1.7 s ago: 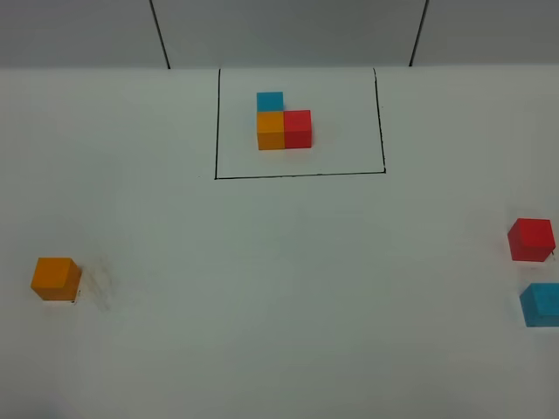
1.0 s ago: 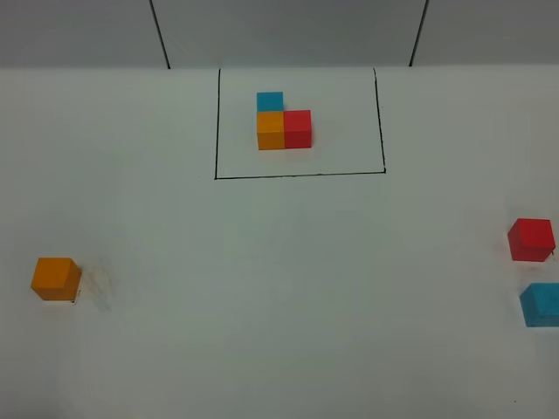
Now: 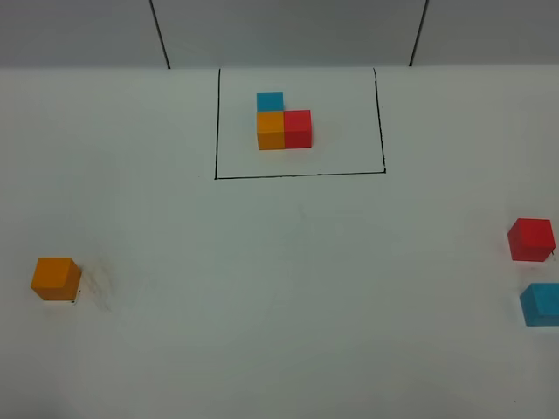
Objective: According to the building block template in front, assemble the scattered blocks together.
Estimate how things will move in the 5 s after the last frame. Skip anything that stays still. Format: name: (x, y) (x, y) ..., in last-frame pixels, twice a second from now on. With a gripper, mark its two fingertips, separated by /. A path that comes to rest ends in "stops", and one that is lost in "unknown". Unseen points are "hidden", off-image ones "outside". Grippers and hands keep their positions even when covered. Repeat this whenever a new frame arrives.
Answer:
left gripper: outside outside outside outside outside outside (46, 265)/(4, 270) (74, 283)/(13, 288) (67, 286)/(11, 285) (71, 284)/(18, 284) (67, 283)/(21, 283)

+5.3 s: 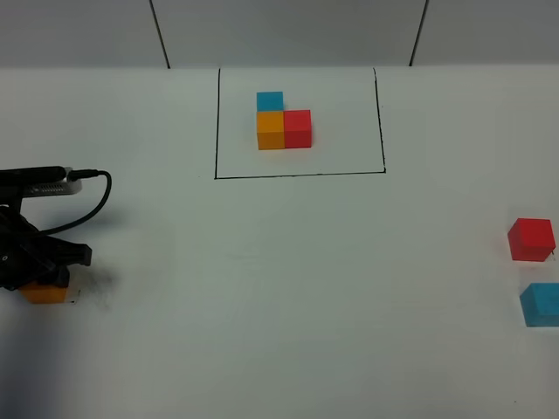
orange cube: (45, 283) (45, 241) (42, 264) (78, 256) (113, 251) (97, 268) (116, 264) (192, 236) (219, 253) (223, 247) (225, 244)
left gripper: (63, 285)/(22, 283) (64, 244)/(24, 243) (60, 267)/(20, 263) (89, 269)/(62, 242) (116, 276)/(109, 228) (100, 293)/(99, 245) (119, 288)/(119, 240) (192, 256)/(192, 215) (225, 272)/(225, 233) (225, 266)/(227, 228) (226, 262)/(228, 225)

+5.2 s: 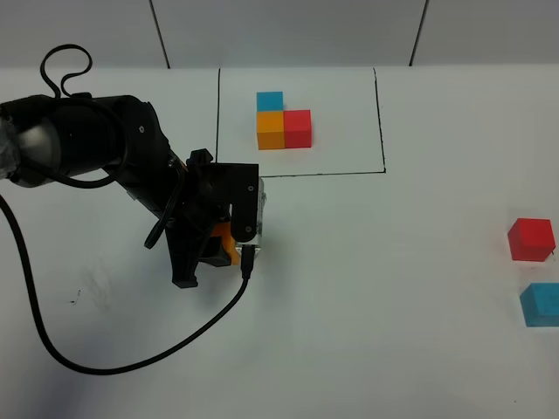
orange cube: (225, 244) (238, 245) (247, 250) (246, 253) stops
left gripper: (226, 262)/(228, 224) (239, 262)/(241, 226) (249, 267)/(251, 231) (249, 271)/(251, 233) (249, 273)/(251, 230) (249, 268)/(252, 220) (250, 258)/(253, 206) (251, 248)/(253, 193) (268, 230)/(253, 199) (287, 212)/(252, 207) (232, 197)/(190, 205)

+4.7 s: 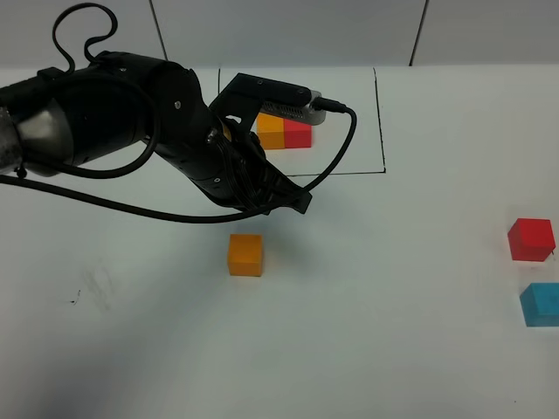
left gripper: (295, 204)/(252, 210) (182, 191)/(141, 200) (56, 199)/(29, 208) outside outside outside outside outside outside outside outside

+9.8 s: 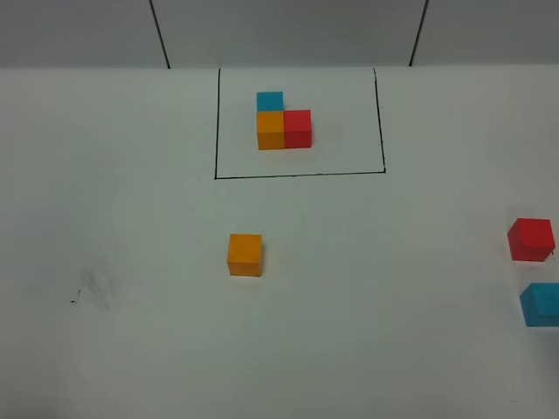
red cube: (531, 240) (531, 240) (531, 240) (531, 240) (530, 240) (528, 240) (526, 239) (532, 231) (541, 217) (525, 221) (468, 214)
right gripper: outside outside (511, 236)/(557, 239) (498, 244)/(557, 245) (493, 248)/(553, 248) (498, 247)/(550, 246) (503, 246)/(547, 244) (513, 236)/(551, 234) (523, 227)/(556, 210) (512, 242)/(530, 200) (459, 237)/(463, 193)

